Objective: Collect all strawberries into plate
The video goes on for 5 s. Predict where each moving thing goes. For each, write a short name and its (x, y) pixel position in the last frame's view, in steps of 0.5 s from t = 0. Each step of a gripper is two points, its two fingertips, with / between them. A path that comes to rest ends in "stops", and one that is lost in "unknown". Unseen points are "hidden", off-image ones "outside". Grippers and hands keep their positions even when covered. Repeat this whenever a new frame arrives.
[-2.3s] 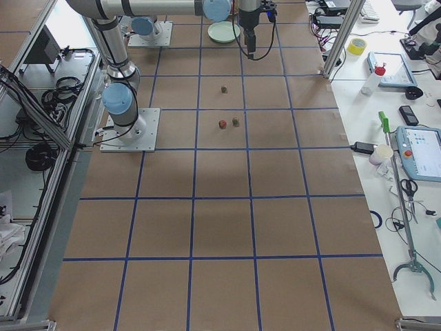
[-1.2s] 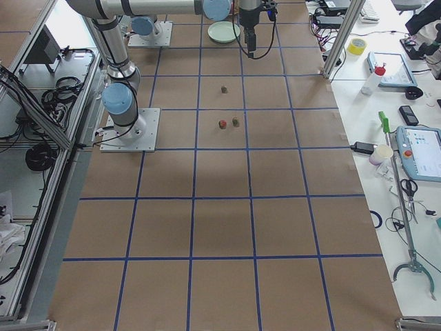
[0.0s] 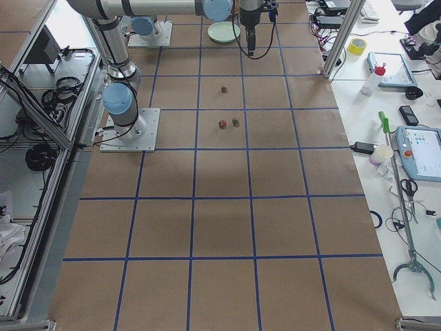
small dark strawberry: (224, 90) (224, 90) (224, 90) (224, 90) (224, 90) (224, 90) (224, 89) (224, 89) (224, 85) (225, 72) (226, 59)
robot's right gripper: (249, 40)/(251, 55) (255, 37)/(257, 52) (250, 47)/(252, 60) (235, 67)/(238, 79) (229, 75)/(235, 86) (220, 82)/(229, 91) (218, 85)/(226, 93) (219, 88)/(225, 92) (223, 85)/(227, 88) (232, 70)/(235, 74) (228, 57)/(228, 61)

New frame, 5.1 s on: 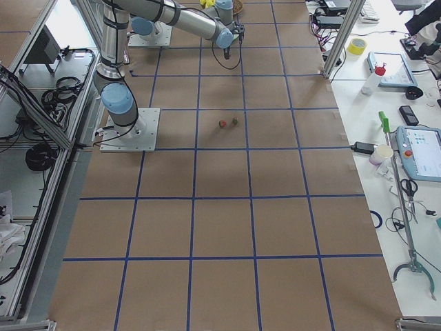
dark red-green strawberry: (236, 122) (236, 122) (236, 122) (236, 122) (236, 122) (236, 122) (236, 122) (236, 122) (238, 120) (240, 119) (243, 90)
robot's right gripper: (227, 56)/(227, 60) (226, 56)/(226, 60) (227, 51)/(226, 61) (240, 62)/(239, 74) (241, 96)/(242, 110) (235, 114)/(237, 128) (233, 115)/(236, 129) (233, 115)/(236, 127) (233, 118)/(235, 126) (238, 116)/(240, 122) (244, 87)/(245, 92)

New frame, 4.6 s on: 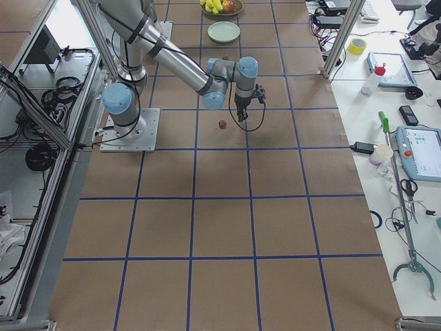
dark red-green strawberry: (240, 119) (243, 86) (238, 77) (231, 72) (225, 66) stops
robot's right gripper: (239, 115)/(241, 121) (243, 84)/(244, 89) (233, 66)/(233, 70) (224, 62)/(224, 66) (223, 60)/(222, 67) (230, 60)/(229, 72) (233, 90)/(234, 103) (223, 113)/(226, 128) (218, 116)/(221, 130) stops

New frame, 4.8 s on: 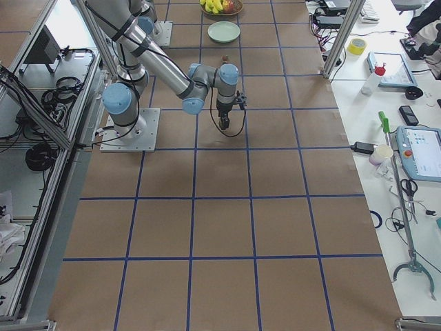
bright red strawberry: (223, 124) (227, 112) (231, 100) (230, 89) (223, 79) (217, 69) stops
robot's left gripper: outside outside outside outside outside outside outside outside/(231, 4) (230, 7)/(232, 14) (227, 22)/(229, 29) (223, 38)/(222, 45)
robot's right gripper: (221, 117)/(223, 129) (221, 123)/(222, 128) (229, 109)/(230, 113) (227, 72)/(227, 76) (216, 65)/(216, 69) (215, 65)/(215, 70) (223, 53)/(221, 65) (230, 58)/(231, 70) (244, 48)/(246, 62) (248, 28)/(251, 44) (251, 33)/(255, 48)

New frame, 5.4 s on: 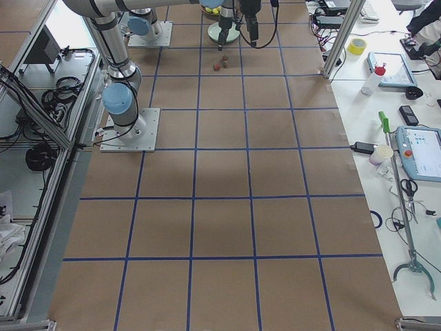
small dark strawberry: (225, 59) (225, 58) (225, 57) (225, 57) (232, 43) hidden hidden (227, 27) stops
robot's left gripper: (223, 46)/(220, 52) (225, 52)/(222, 57) (224, 56)/(221, 60) (225, 57)/(224, 59) (233, 43)/(232, 45) (232, 22)/(232, 25) (226, 23)/(227, 25) (229, 19)/(230, 26) (236, 24)/(239, 30) (234, 40)/(240, 46) (229, 55)/(237, 61)
robot's right gripper: (250, 32)/(254, 46) (249, 31)/(252, 46) (249, 32)/(252, 46) (245, 35)/(249, 48) (240, 35)/(243, 48) stops

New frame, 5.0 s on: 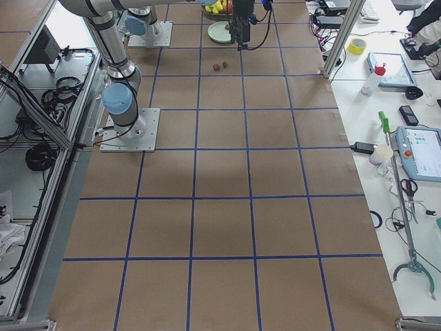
dark red-green strawberry: (225, 65) (226, 64) (227, 63) (227, 63) hidden hidden hidden (234, 32) hidden hidden hidden
robot's left gripper: (229, 54)/(237, 60) (226, 61)/(233, 67) (228, 66)/(229, 67) (232, 61)/(233, 62) (239, 42)/(240, 43) (236, 22)/(237, 23) (231, 23)/(231, 24) (232, 19)/(234, 25) (233, 28)/(237, 35) (226, 49)/(231, 56) (218, 59)/(223, 67)

